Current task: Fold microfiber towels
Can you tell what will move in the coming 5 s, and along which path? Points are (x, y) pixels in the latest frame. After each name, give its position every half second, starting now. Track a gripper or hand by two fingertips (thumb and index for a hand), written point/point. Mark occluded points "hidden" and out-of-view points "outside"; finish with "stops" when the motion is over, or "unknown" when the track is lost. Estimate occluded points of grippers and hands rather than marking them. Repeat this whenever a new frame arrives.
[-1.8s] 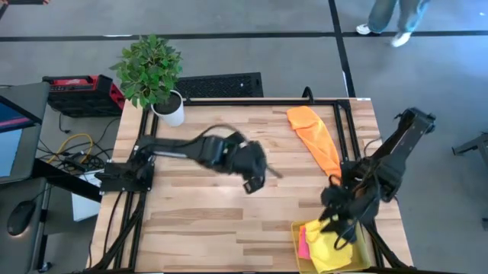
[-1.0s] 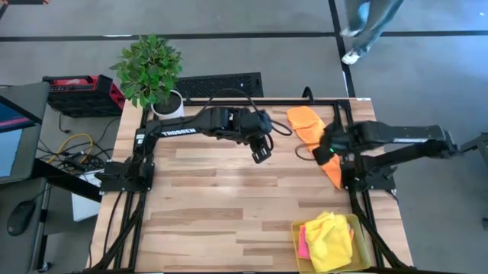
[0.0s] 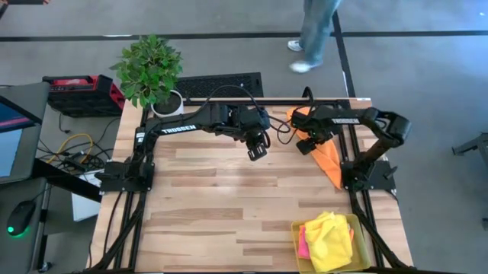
orange microfiber towel: (316, 142) (300, 149) (286, 159) (284, 161) (284, 161) (284, 161) (284, 161) (284, 161) (281, 156) (276, 148) (275, 148)
human hand on the left: outside outside outside outside outside outside (390, 12)/(388, 33) (438, 39)/(429, 59) (482, 75)/(469, 95) (486, 119)/(480, 141) outside
robot's left gripper: (258, 134)/(260, 139) (252, 136)/(254, 142) (250, 139)/(253, 145) (248, 140)/(251, 146) (248, 140)/(251, 146) (249, 140)/(251, 146) (249, 140)/(251, 146) (249, 140)/(251, 146) (257, 145)/(259, 151) (279, 156)/(282, 162) (291, 159)/(293, 165)
robot's right gripper: (314, 147)/(323, 141) (295, 154)/(303, 148) (279, 165)/(284, 157) (300, 174)/(303, 164) (316, 195)/(312, 183) (318, 203)/(313, 192) (313, 202)/(310, 192) (311, 195)/(311, 195) (307, 180)/(307, 180) (301, 158)/(301, 157) (301, 155)/(301, 155)

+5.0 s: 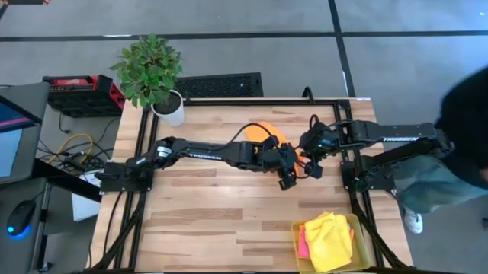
orange microfiber towel: (275, 148) (275, 148) (275, 148) (275, 146) (275, 145) (274, 144) (271, 146) (265, 146) (261, 139) (257, 126) (261, 116)
human hand on the left: outside outside outside outside outside outside outside outside outside (456, 66)/(464, 68) (392, 19)/(400, 18)
robot's left gripper: (291, 159)/(293, 165) (294, 153)/(297, 158) (296, 152)/(299, 156) (291, 146)/(295, 151) (294, 145)/(298, 150) (290, 151)/(290, 151) (275, 146)/(275, 146) (265, 141)/(265, 141) (251, 137)/(251, 137) (253, 109)/(253, 109) (258, 107)/(258, 107)
robot's right gripper: (301, 155)/(301, 155) (301, 153)/(301, 153) (301, 151)/(301, 151) (301, 148)/(301, 148) (302, 140)/(302, 140) (305, 142)/(305, 141) (306, 142)/(306, 142) (300, 131)/(300, 131) (287, 126)/(287, 126) (290, 107)/(290, 107) (296, 106)/(296, 106)

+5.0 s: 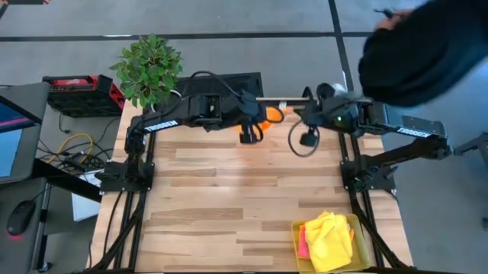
orange microfiber towel: (261, 116) (267, 165) (273, 166) (276, 166) (274, 165) (272, 165) (272, 165) (272, 164) (274, 156) (275, 140) (275, 98)
robot's left gripper: (258, 107)/(258, 107) (251, 158)/(251, 158) (255, 180)/(256, 180) (264, 184)/(265, 188) (273, 189)/(272, 196) (278, 189)/(277, 195) (276, 188)/(276, 191) (274, 190)/(274, 190) (272, 164)/(272, 164) (256, 114)/(256, 114) (249, 78)/(249, 78)
robot's right gripper: (296, 106)/(296, 106) (311, 147)/(311, 147) (312, 162)/(312, 162) (311, 160)/(311, 160) (311, 155)/(311, 155) (310, 154)/(310, 154) (310, 154)/(310, 154) (310, 152)/(310, 152) (318, 141)/(318, 141) (312, 117)/(312, 117) (318, 80)/(318, 80)

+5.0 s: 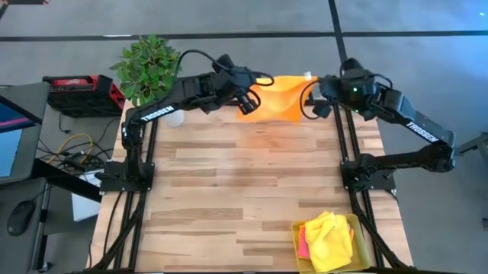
orange microfiber towel: (275, 98) (276, 124) (272, 144) (269, 157) stops
robot's left gripper: (249, 78)/(249, 78) (245, 123)/(245, 123) (240, 160)/(240, 160) (239, 177)/(239, 177) (240, 157)/(240, 157) (239, 144)/(239, 144) (236, 137)/(238, 139) (238, 146)/(241, 152) (241, 166)/(241, 173) (239, 162)/(239, 169) (237, 163)/(237, 169)
robot's right gripper: (318, 80)/(318, 80) (320, 120)/(320, 120) (316, 157)/(316, 157) (311, 177)/(311, 177) (310, 160)/(310, 160) (310, 146)/(310, 146) (306, 142)/(308, 140) (303, 147)/(308, 141) (299, 164)/(302, 156) stops

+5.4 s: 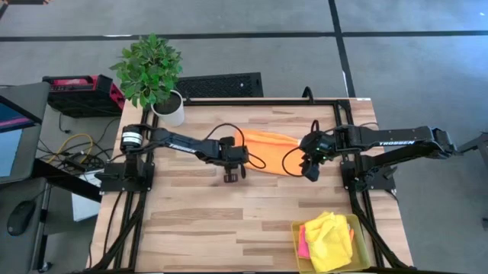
orange microfiber towel: (270, 152) (281, 156) (289, 157) (293, 157) stops
robot's left gripper: (236, 161)/(236, 161) (256, 158)/(256, 158) (276, 155)/(276, 155) (292, 154)/(292, 154) (301, 156)/(301, 156) (302, 160)/(302, 160) (304, 159)/(304, 160) (302, 148)/(301, 155) (286, 143)/(286, 151) (272, 143)/(273, 152) (268, 145)/(269, 154)
robot's right gripper: (299, 165)/(302, 158) (304, 164)/(307, 156) (309, 160)/(312, 152) (311, 161)/(313, 153) (311, 160)/(313, 153) (311, 160)/(313, 153) (311, 160)/(313, 153) (315, 164)/(317, 156) (311, 177)/(309, 168) (303, 178)/(300, 170) (304, 178)/(300, 171)

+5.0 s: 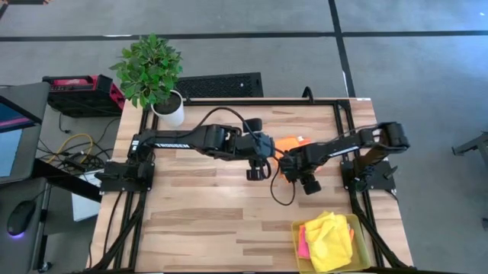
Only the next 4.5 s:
orange microfiber towel: (295, 159) (298, 160) (301, 162) (311, 183) (319, 216) (327, 223) (330, 230) (332, 235) (329, 238) (325, 240)
robot's left gripper: (268, 145)/(269, 154) (265, 147)/(266, 156) (259, 157)/(261, 166) (247, 165)/(249, 174) (246, 168)/(248, 178) (246, 168)/(248, 178) (246, 168)/(248, 178) (246, 169)/(248, 178) (245, 170)/(246, 179) (240, 175)/(241, 183)
robot's right gripper: (304, 178)/(300, 171) (303, 175)/(302, 171) (307, 172)/(307, 172) (316, 191)/(316, 191) (327, 218)/(327, 218) (339, 227)/(339, 227) (341, 252)/(341, 251) (337, 264)/(337, 262) (337, 268)/(335, 259) (342, 268)/(340, 257)

